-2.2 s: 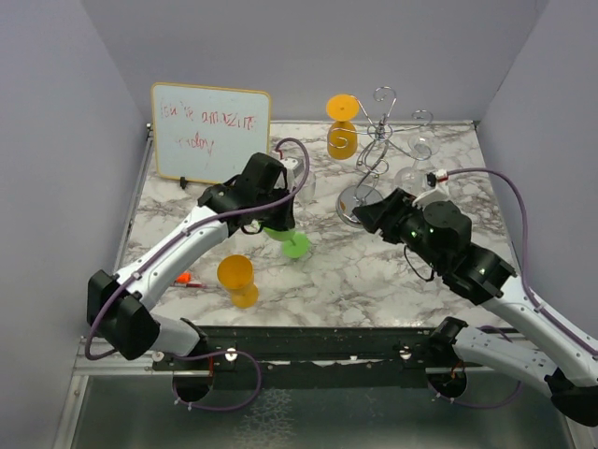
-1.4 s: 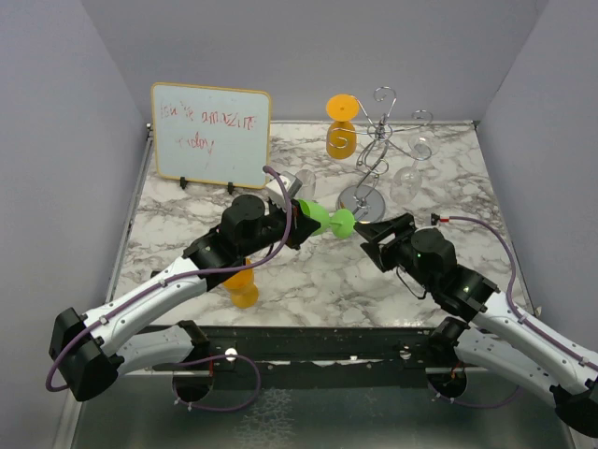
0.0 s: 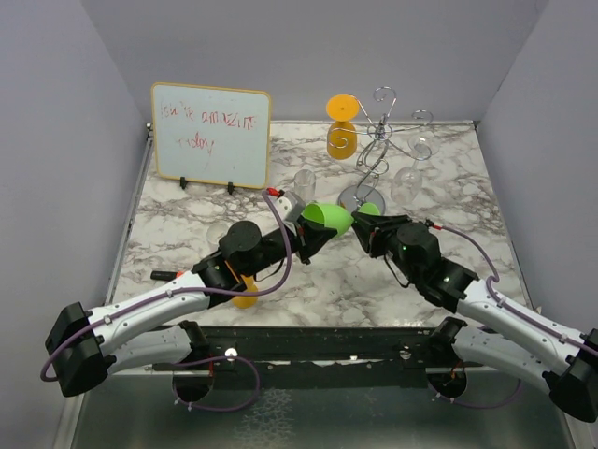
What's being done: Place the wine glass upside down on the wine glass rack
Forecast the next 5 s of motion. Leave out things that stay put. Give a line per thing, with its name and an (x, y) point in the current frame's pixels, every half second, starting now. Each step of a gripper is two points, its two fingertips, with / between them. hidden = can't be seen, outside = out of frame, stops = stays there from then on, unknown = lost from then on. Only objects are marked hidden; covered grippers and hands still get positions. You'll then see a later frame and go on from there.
green wine glass: (340, 217) (350, 223) (361, 230) (365, 234) (361, 232) (359, 229) (348, 219) (335, 203) (343, 178) (348, 159) (343, 148)
robot's left gripper: (337, 230)/(337, 230) (328, 224)/(339, 234) (311, 220)/(333, 232) (334, 203)/(358, 207) (351, 213)/(368, 211) (358, 212)/(360, 211) (351, 207)/(351, 207) (341, 189)/(341, 189) (347, 162)/(347, 162) (353, 141)/(353, 141) (347, 128)/(347, 128)
robot's right gripper: (355, 213)/(353, 222) (354, 215)/(354, 216) (374, 217)/(374, 217) (377, 215)/(378, 215) (358, 220)/(358, 220) (357, 220)/(358, 219) (348, 230)/(362, 214) (367, 225)/(385, 209) (398, 214)/(417, 199) stops

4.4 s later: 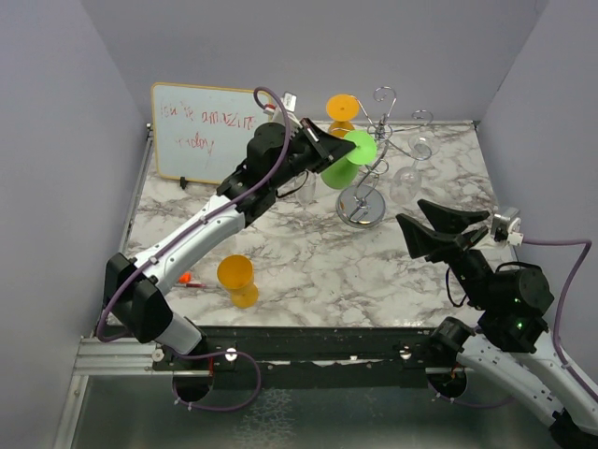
green wine glass: (349, 160) (344, 149) (334, 146) (330, 148) (334, 153) (337, 155) (339, 160) stops
robot's left gripper: (353, 143)/(353, 143) (349, 128)/(349, 128) (337, 125)/(337, 125) (330, 129)/(330, 129) (337, 135)/(337, 135) (340, 142)/(341, 141) (338, 146)/(347, 135) (322, 175)/(340, 162) (302, 178)/(320, 181) (308, 174)/(324, 181) (310, 182)/(322, 187)

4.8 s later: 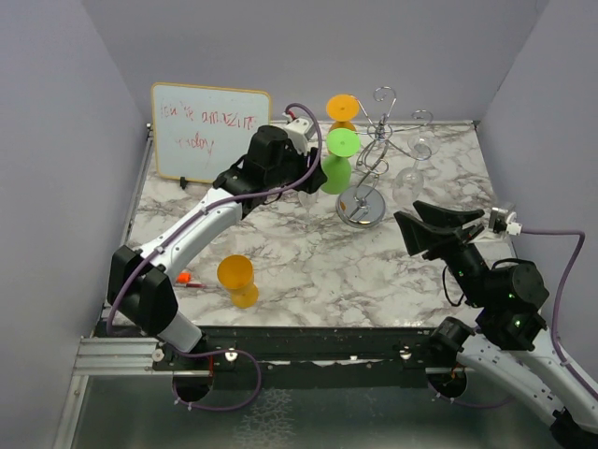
clear champagne flute: (307, 201) (307, 201) (305, 199) (316, 211) (318, 228) (321, 238) (327, 238) (333, 236) (337, 236) (341, 239) (349, 246)
robot's left gripper: (312, 172)/(326, 178) (311, 184)/(319, 188) (313, 189)/(313, 189) (312, 201)/(312, 201) (318, 224)/(318, 224) (316, 227)/(316, 227) (321, 234)/(321, 234) (329, 236)/(329, 236) (330, 238)/(330, 238) (331, 242)/(331, 242) (313, 233)/(335, 244)
robot's right gripper: (397, 211)/(414, 200) (396, 212)/(413, 202) (396, 212)/(412, 203) (381, 218)/(392, 219) (374, 235)/(379, 246) (346, 246)/(349, 262) (350, 244)/(348, 260) (347, 239)/(345, 250) (347, 236)/(345, 246) (351, 230)/(351, 231) (356, 232)/(355, 234)

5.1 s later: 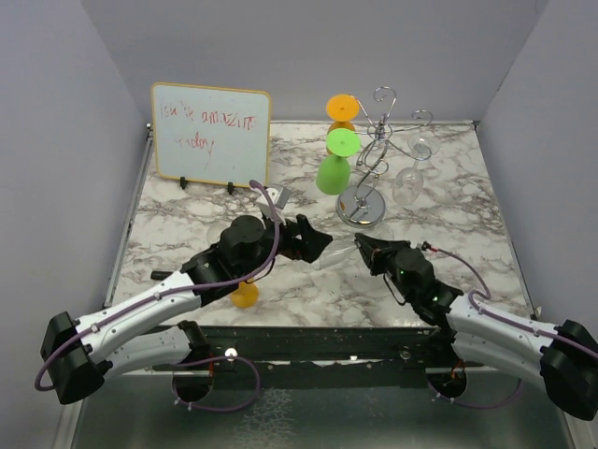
clear champagne flute: (351, 248) (356, 251) (361, 245) (358, 242) (357, 239) (352, 234) (350, 229) (361, 215) (371, 201) (378, 187) (373, 182)
robot's left gripper: (307, 228)/(332, 237) (318, 216)/(342, 225) (342, 217)/(361, 217) (351, 221)/(363, 215) (359, 216)/(359, 216) (353, 209)/(353, 209) (349, 207)/(349, 207) (347, 209)/(351, 201) (326, 209)/(341, 198) (306, 210)/(328, 202) (306, 211)/(329, 204)
robot's right gripper: (358, 235)/(358, 236) (367, 230)/(368, 231) (357, 230)/(358, 229) (351, 228)/(353, 226) (348, 229)/(350, 228) (348, 236)/(354, 228) (341, 230)/(346, 223) (348, 227)/(352, 222) (369, 212)/(375, 209) (378, 183)/(385, 182) (376, 176)/(382, 176)

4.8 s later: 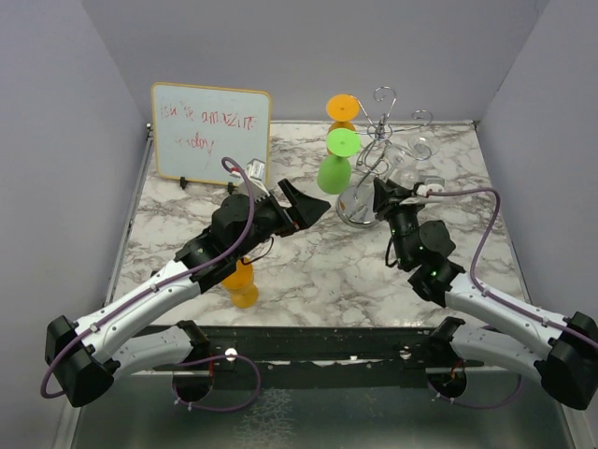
clear champagne flute: (376, 182) (370, 181) (364, 183) (364, 186) (370, 186) (374, 183) stops
robot's left gripper: (306, 211)/(328, 204) (306, 211)/(329, 204) (306, 211)/(329, 204) (306, 211)/(329, 204) (301, 199)/(329, 198) (282, 205)/(315, 208) (263, 198)/(299, 199) (229, 203)/(262, 200) (222, 217)/(246, 213) (220, 226)/(239, 222) (229, 239)/(238, 237)
robot's right gripper: (378, 178)/(384, 178) (371, 179)/(377, 179) (355, 180)/(361, 178) (355, 185)/(361, 183) (365, 189)/(370, 187) (368, 187)/(377, 185) (377, 193)/(392, 191) (383, 199)/(399, 196) (381, 202)/(397, 199) stops

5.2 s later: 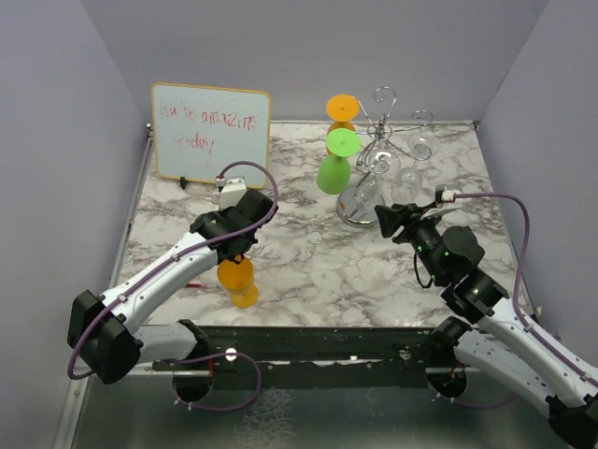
clear champagne flute: hidden (287, 238) (313, 245) (330, 253) (336, 257) (338, 258) (343, 257) (351, 255) (362, 251) (362, 248) (353, 247)
robot's left gripper: (236, 236)/(238, 236) (279, 229)/(281, 228) (318, 241)/(319, 241) (332, 250)/(334, 251) (337, 257)/(338, 258) (328, 261)/(340, 267) (319, 249)/(340, 263) (322, 226)/(345, 238) (327, 223)/(351, 231) (338, 219)/(360, 223) (333, 222)/(353, 212)
robot's right gripper: (378, 205)/(392, 204) (364, 221)/(375, 226) (352, 252)/(353, 266) (342, 252)/(340, 264) (336, 251)/(335, 259) (336, 251)/(336, 251) (342, 248)/(342, 248) (356, 244)/(356, 244) (375, 232)/(375, 232) (366, 236)/(366, 236) (350, 243)/(350, 243)

